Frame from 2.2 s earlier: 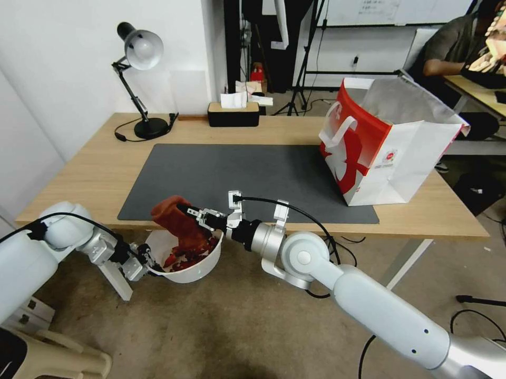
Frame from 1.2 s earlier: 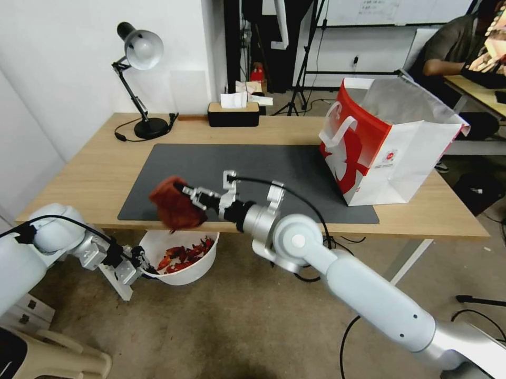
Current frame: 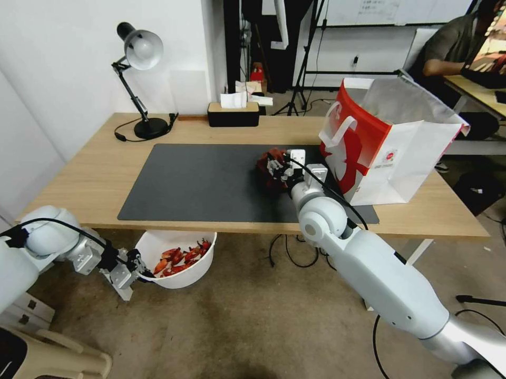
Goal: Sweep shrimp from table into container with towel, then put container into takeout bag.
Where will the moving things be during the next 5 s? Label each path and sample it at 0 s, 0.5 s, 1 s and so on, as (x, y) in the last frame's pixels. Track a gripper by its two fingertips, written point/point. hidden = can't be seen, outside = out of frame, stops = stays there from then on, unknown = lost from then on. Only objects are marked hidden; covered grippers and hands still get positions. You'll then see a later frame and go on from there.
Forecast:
rust-red towel: (274, 170) (280, 178) stops
white plastic container: (176, 253) (176, 253) (176, 256) (178, 259) (178, 264) (177, 270) (177, 276) (179, 251) (183, 204) (194, 161) (232, 128)
red shrimp pieces: (181, 259) (180, 259) (182, 262) (183, 265) (183, 271) (183, 280) (183, 288) (184, 264) (186, 218) (193, 175) (226, 141)
robot's left gripper: (154, 279)/(154, 279) (153, 278)/(153, 278) (155, 281)/(155, 281) (158, 287)/(158, 287) (154, 306)/(154, 306) (153, 310)/(153, 310) (152, 319)/(152, 319) (154, 301)/(154, 301) (165, 235)/(165, 235) (181, 201)/(181, 201) (215, 158)/(215, 158)
robot's right gripper: (285, 154)/(269, 154) (295, 162)/(265, 165) (308, 161)/(275, 170) (344, 213)/(308, 217) (353, 244)/(316, 243) (353, 255)/(317, 253) (347, 258)/(312, 256) (347, 256)/(312, 255) (344, 253)/(310, 252) stops

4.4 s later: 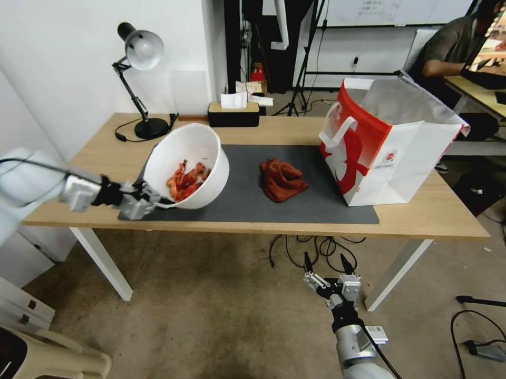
white plastic container: (187, 167) (223, 138) (270, 88) (323, 67) (367, 43) (394, 52) (385, 90) (379, 112) (377, 116) stops
red shrimp pieces: (187, 181) (217, 151) (262, 104) (313, 87) (354, 64) (377, 75) (367, 109) hidden hidden hidden hidden
robot's left gripper: (175, 206)/(175, 206) (211, 165)/(211, 166) (261, 118)/(261, 118) (316, 102)/(316, 102) (352, 79)/(352, 80) (367, 101)/(367, 101) (357, 125)/(355, 128) (373, 105)/(357, 127) (379, 62)/(359, 105) (328, 58)/(318, 102) (217, 81)/(235, 117)
robot's right gripper: (341, 255)/(307, 253) (342, 254)/(308, 252) (345, 253)/(311, 250) (348, 253)/(313, 249) (351, 255)/(316, 250) (354, 258)/(319, 253) (353, 262)/(319, 256) (352, 261)/(317, 255) (348, 258)/(314, 253) (343, 255)/(310, 250) (342, 252)/(309, 248)

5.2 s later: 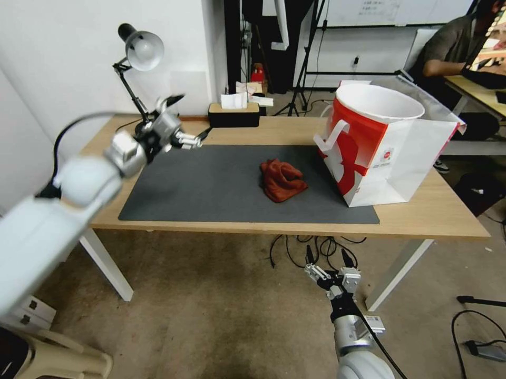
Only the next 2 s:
robot's left gripper: (176, 103)/(206, 130) (126, 172)/(163, 186) (140, 227)/(175, 234) (145, 236)/(180, 240) (143, 236)/(178, 240)
robot's right gripper: (343, 250)/(309, 246) (344, 241)/(309, 240) (360, 240)/(321, 240) (369, 243)/(328, 243) (355, 241)/(317, 245)

